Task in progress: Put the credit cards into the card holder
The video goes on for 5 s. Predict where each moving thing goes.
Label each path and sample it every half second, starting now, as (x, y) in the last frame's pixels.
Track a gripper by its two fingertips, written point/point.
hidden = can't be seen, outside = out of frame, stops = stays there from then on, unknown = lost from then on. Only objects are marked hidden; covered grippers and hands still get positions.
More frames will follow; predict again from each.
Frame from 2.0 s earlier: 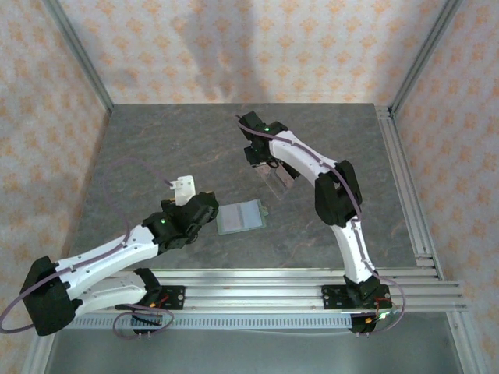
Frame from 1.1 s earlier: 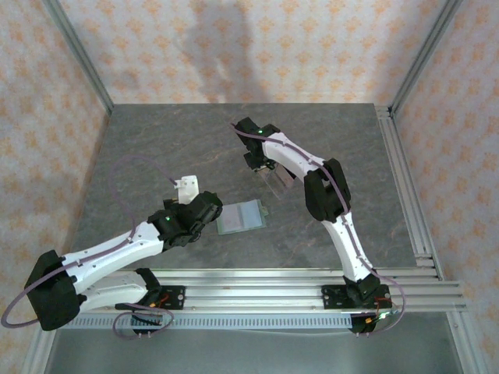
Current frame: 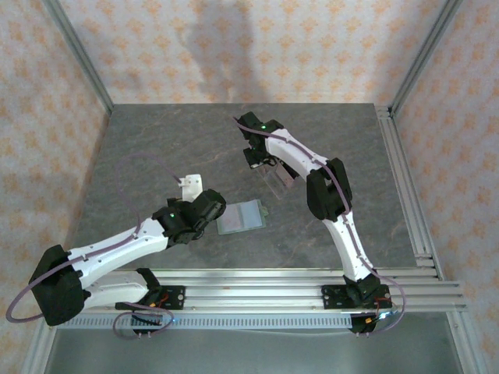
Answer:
pink credit card: hidden hidden (259, 160) (256, 197) (248, 207) (245, 210) (244, 212) (243, 213) stops
robot's left gripper: (181, 198)/(211, 195) (182, 198)/(213, 196) (194, 206)/(223, 208) (198, 212)/(226, 215) (195, 216)/(222, 219) stops
robot's right gripper: (260, 162)/(261, 161) (258, 158)/(259, 158) (261, 159)/(261, 159) (262, 206)/(262, 206) (252, 210)/(252, 210) (250, 210)/(250, 210) (249, 211)/(249, 212) (247, 213)/(247, 213) (246, 215)/(247, 215) (244, 215)/(244, 215) (237, 215)/(240, 216)

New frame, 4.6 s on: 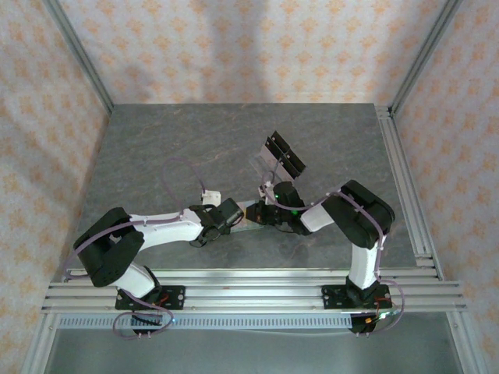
pink credit card: (241, 214) (240, 215) (238, 215) (237, 215) (234, 215) (232, 216) (229, 216) (232, 217) (235, 217) stops
robot's left gripper: (193, 217)/(220, 219) (191, 218)/(219, 220) (177, 215)/(206, 212) (175, 222)/(203, 220) (177, 223)/(204, 221) (177, 223)/(205, 221) (177, 223)/(205, 221) (180, 215)/(208, 212) (185, 211)/(214, 209) (190, 210)/(218, 209) (190, 211)/(219, 209)
robot's right gripper: (243, 215)/(243, 215) (236, 214)/(241, 216) (247, 210)/(250, 210) (247, 215)/(247, 215) (243, 215)/(243, 215) (238, 215)/(238, 215) (234, 214)/(236, 214) (250, 213)/(252, 212) (259, 220)/(261, 219) (251, 208)/(261, 207) (250, 215)/(261, 214)

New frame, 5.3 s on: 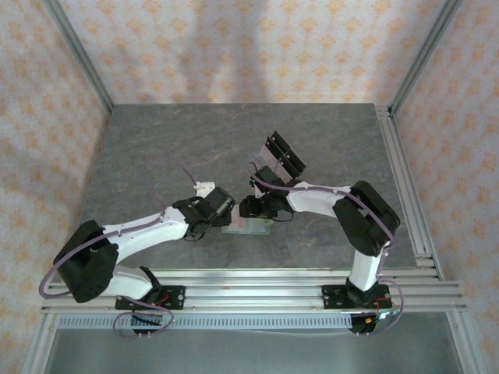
robot's left gripper: (194, 211)/(223, 211) (208, 218)/(236, 220) (217, 219)/(244, 223) (217, 220)/(244, 225) (215, 219)/(242, 224) (215, 219)/(242, 223) (203, 212)/(232, 214) (189, 216)/(218, 216) (186, 215)/(215, 214) (187, 207)/(216, 206) (188, 207)/(217, 206)
robot's right gripper: (243, 214)/(253, 214) (240, 212)/(250, 213) (239, 211)/(250, 213) (239, 211)/(249, 213) (245, 202)/(256, 204) (247, 210)/(258, 212) (230, 207)/(241, 209) (220, 211)/(232, 212) (241, 172)/(253, 172) (279, 169)/(287, 166) (282, 172)/(288, 169)

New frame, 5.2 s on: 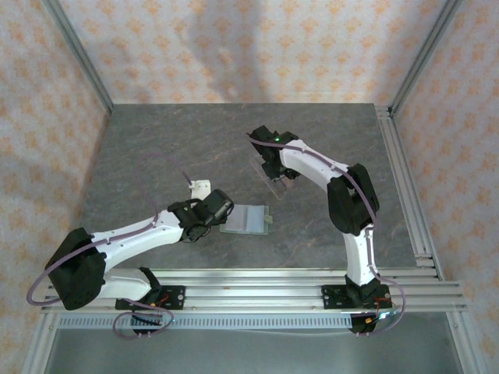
pink patterned credit card: (285, 175) (283, 176) (276, 186) (268, 196) (261, 208) (259, 213) (259, 210) (254, 212) (251, 214) stops
robot's left gripper: (188, 208)/(217, 206) (187, 207)/(217, 206) (187, 207)/(217, 206) (189, 209)/(218, 209) (193, 210)/(221, 212) (194, 210)/(222, 212) (198, 212)/(225, 215) stops
robot's right gripper: (282, 173)/(287, 170) (283, 173)/(284, 172) (282, 171)/(282, 171) (274, 164)/(274, 164) (261, 213)/(261, 213) (265, 208)/(265, 208) (262, 206)/(262, 206) (260, 208)/(260, 209) (256, 212)/(256, 213) stops

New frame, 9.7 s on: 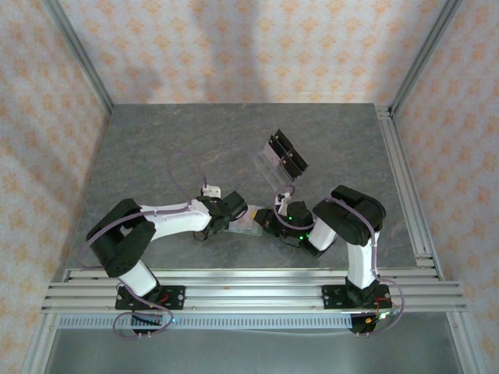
robot's left gripper: (189, 213)/(216, 215) (189, 213)/(216, 215) (189, 213)/(216, 215) (189, 213)/(216, 215) (189, 213)/(216, 215) (189, 213)/(216, 215) (189, 213)/(216, 215) (188, 213)/(215, 215) (179, 207)/(207, 206) (176, 213)/(203, 213) (176, 217)/(204, 216)
robot's right gripper: (252, 215)/(252, 215) (251, 215)/(251, 215) (249, 215)/(249, 215) (248, 214)/(248, 214) (248, 215)/(249, 215) (249, 215)/(249, 215) (244, 212)/(245, 213) (242, 208)/(249, 213) (249, 206)/(251, 206) (253, 217)/(253, 217) (247, 216)/(247, 216)

